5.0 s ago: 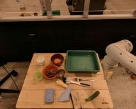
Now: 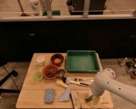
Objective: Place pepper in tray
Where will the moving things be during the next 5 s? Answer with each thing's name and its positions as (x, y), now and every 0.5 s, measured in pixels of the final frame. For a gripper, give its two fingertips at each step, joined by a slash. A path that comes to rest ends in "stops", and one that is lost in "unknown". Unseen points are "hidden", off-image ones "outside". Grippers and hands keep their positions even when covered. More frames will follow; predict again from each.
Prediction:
green pepper: (93, 96) (93, 95) (93, 94) (93, 94) (94, 93) (94, 92) (94, 91) (94, 91) (95, 90) (95, 89) (95, 88)
robot's right gripper: (94, 104)/(88, 87) (93, 106)/(87, 89) (92, 107)/(87, 90) (93, 108)/(88, 91) (93, 107)/(88, 92) (92, 103)/(90, 97) (91, 101)/(91, 100) (92, 100)/(92, 98) (93, 97)/(93, 96) (93, 93)/(93, 92) (91, 90)/(91, 88)

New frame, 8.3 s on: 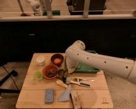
green pepper: (72, 70) (71, 68) (76, 67) (81, 65) (86, 63) (86, 62) (83, 61) (82, 61) (81, 61) stops
robot's right gripper: (69, 70)/(68, 69) (68, 69)/(67, 67) (70, 68)/(70, 67) (78, 66)/(78, 64) (82, 63)/(82, 62) (84, 62)/(84, 61) (80, 61)/(80, 60) (79, 61)/(79, 60) (78, 61)/(78, 60) stops

